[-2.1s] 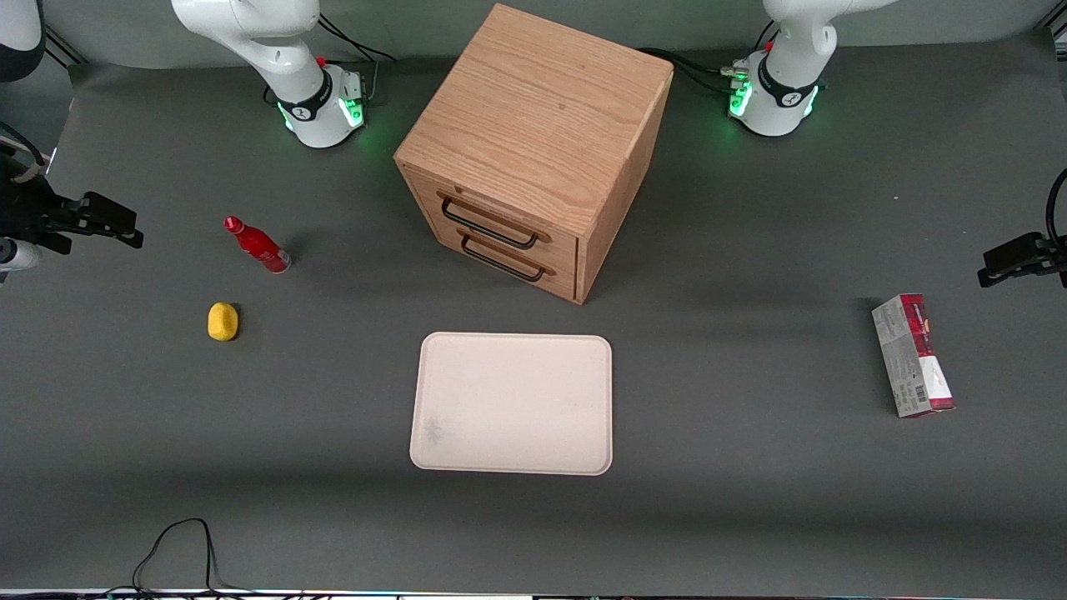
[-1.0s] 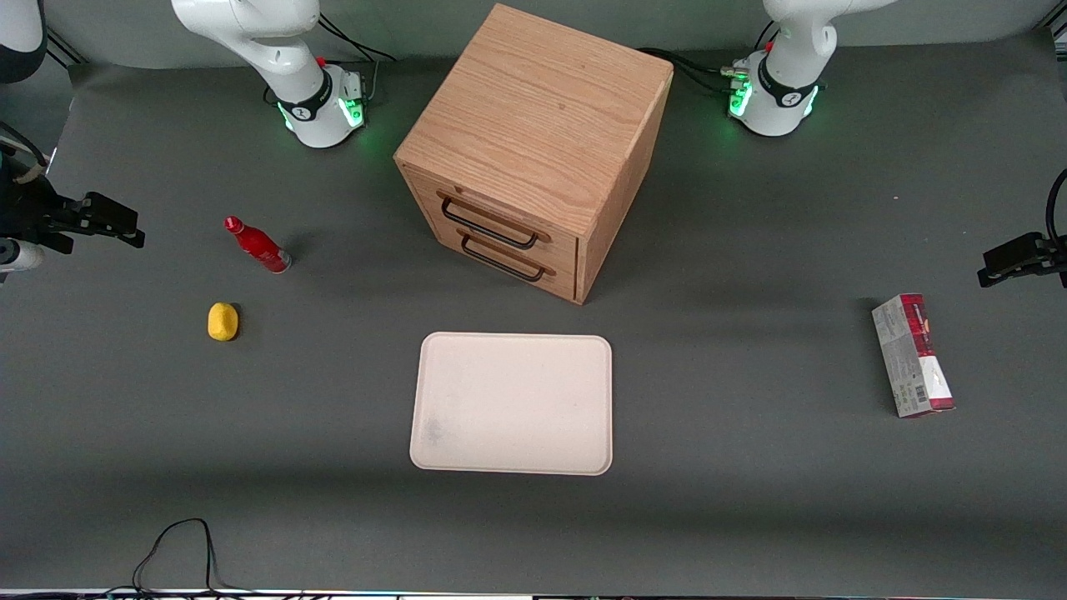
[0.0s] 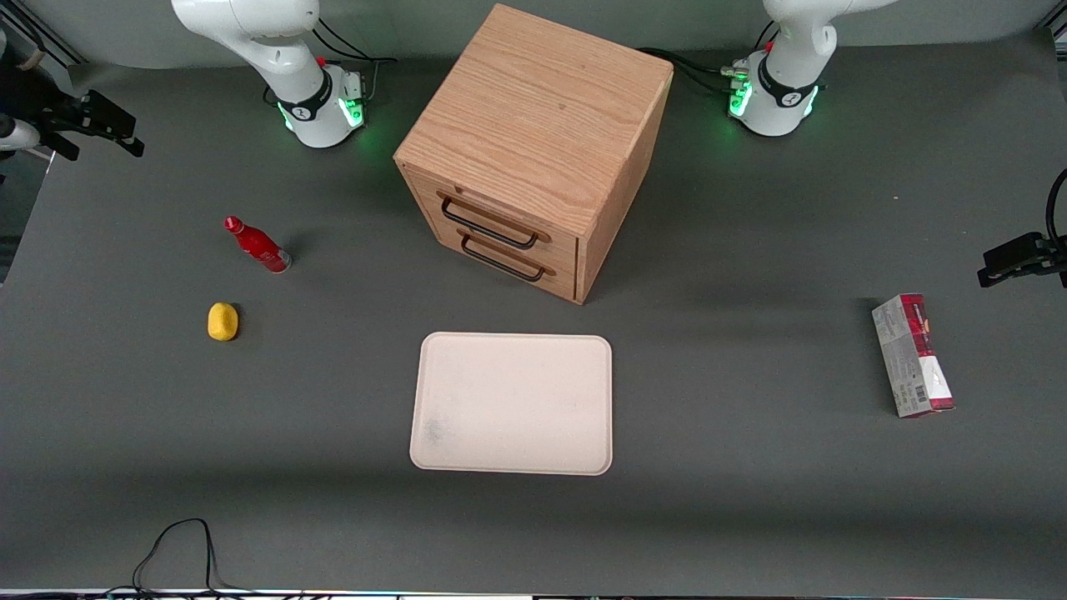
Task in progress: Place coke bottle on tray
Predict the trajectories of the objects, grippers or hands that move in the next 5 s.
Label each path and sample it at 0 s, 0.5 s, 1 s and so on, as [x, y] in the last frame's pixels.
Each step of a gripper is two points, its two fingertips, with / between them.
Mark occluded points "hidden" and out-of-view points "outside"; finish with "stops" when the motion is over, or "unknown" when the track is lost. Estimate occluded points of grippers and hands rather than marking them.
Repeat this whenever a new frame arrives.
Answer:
red coke bottle: [260, 245] [260, 245] [260, 245] [260, 245] [260, 245] [260, 245] [260, 245] [260, 245] [255, 246] [226, 239] [148, 202]
gripper: [81, 157]/[141, 153] [93, 156]/[148, 150] [119, 169]/[174, 159] [150, 193]/[202, 183] [188, 219]/[234, 211] [210, 231]/[254, 223] [215, 235]/[258, 228] [224, 236]/[256, 230] [233, 236]/[248, 233] [196, 228]/[213, 225] [107, 185]/[128, 181]

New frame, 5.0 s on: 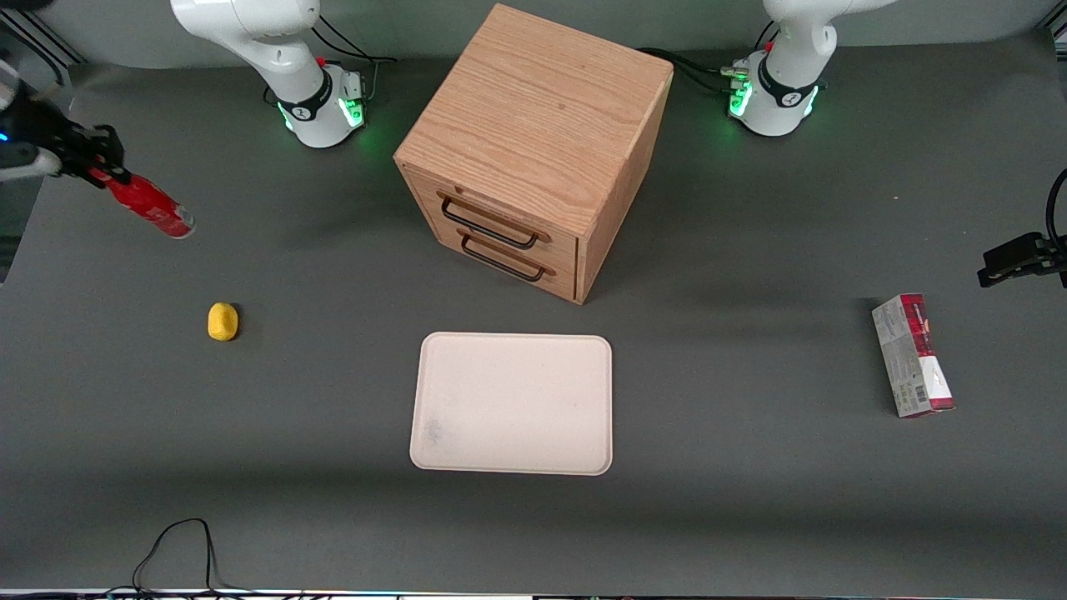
red coke bottle: [147, 202] [108, 205] [161, 281] [274, 334] [369, 348] [406, 388] [423, 409] [432, 418] stops
gripper: [105, 183]/[126, 180] [63, 185]/[88, 182] [107, 274]/[133, 267] [246, 331]/[269, 320] [347, 334]/[369, 322] [380, 377]/[400, 366] [408, 411]/[425, 401] [418, 418]/[434, 409] [405, 426]/[445, 403] [380, 411]/[432, 383] [303, 340]/[367, 311]

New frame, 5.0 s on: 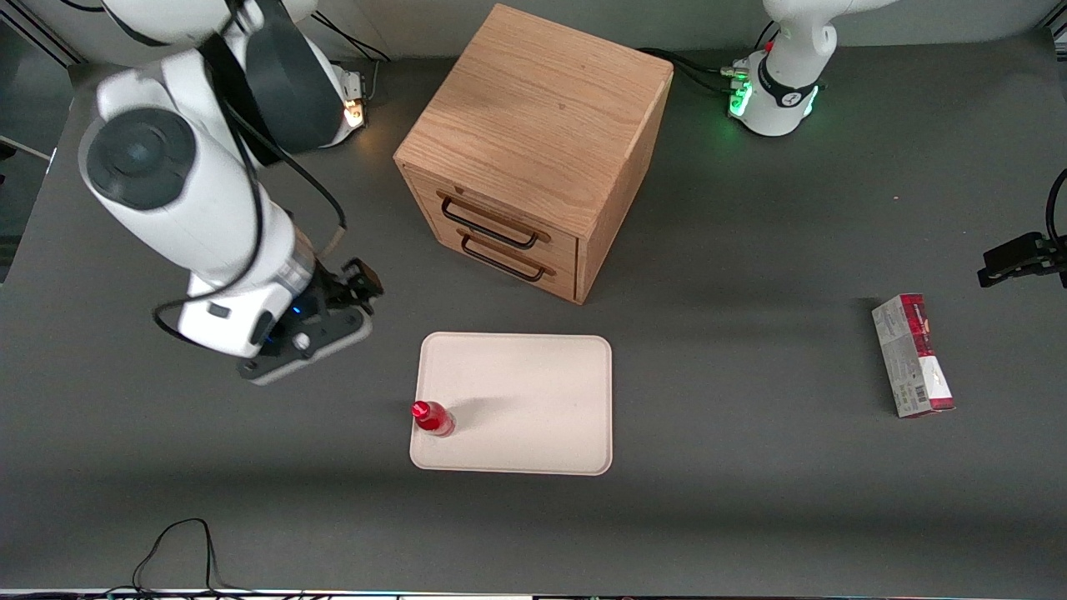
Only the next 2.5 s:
gripper: [301, 339]/[366, 309] [169, 294]/[239, 276] [98, 248]/[162, 241] [78, 245]/[141, 241] stops

